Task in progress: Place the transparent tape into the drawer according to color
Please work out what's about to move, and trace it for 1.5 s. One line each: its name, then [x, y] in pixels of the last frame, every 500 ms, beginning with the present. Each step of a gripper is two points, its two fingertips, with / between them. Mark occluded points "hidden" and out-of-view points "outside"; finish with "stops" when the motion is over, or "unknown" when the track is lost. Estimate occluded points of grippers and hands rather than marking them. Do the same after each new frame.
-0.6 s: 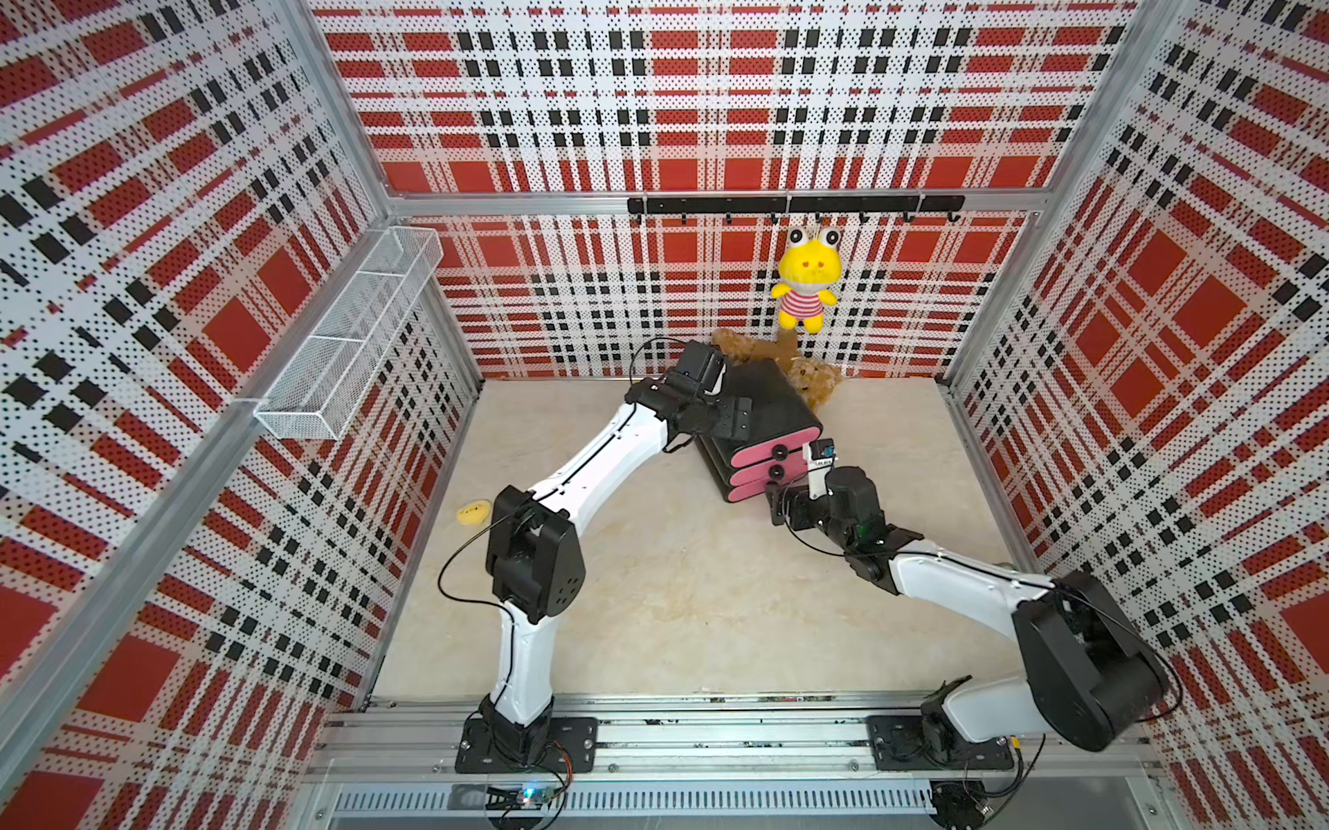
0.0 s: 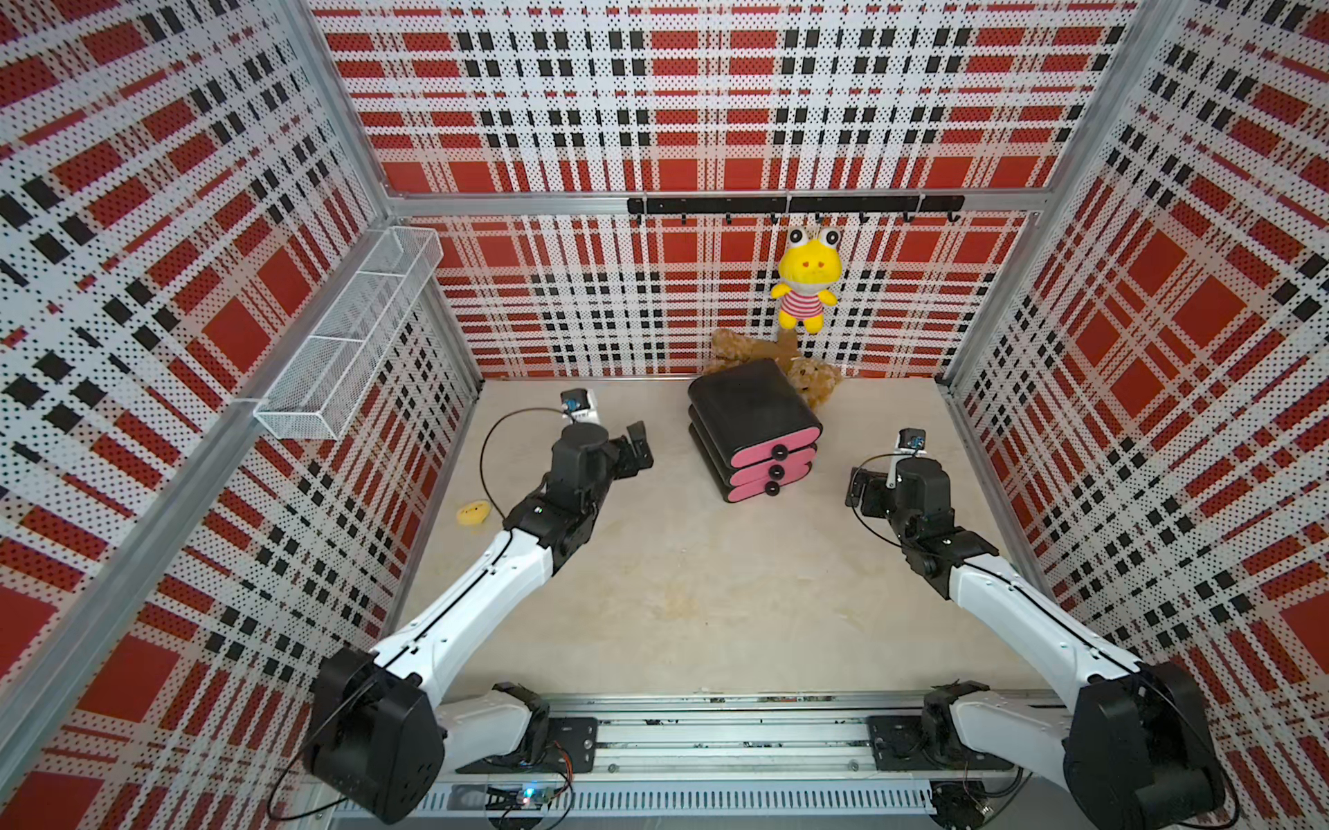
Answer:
robot's left gripper: [589, 435]/[641, 423] [522, 487]/[576, 471] [499, 501]/[553, 485] [500, 496]/[553, 480]
robot's right gripper: [853, 471]/[908, 477] [877, 491]/[931, 496] stops

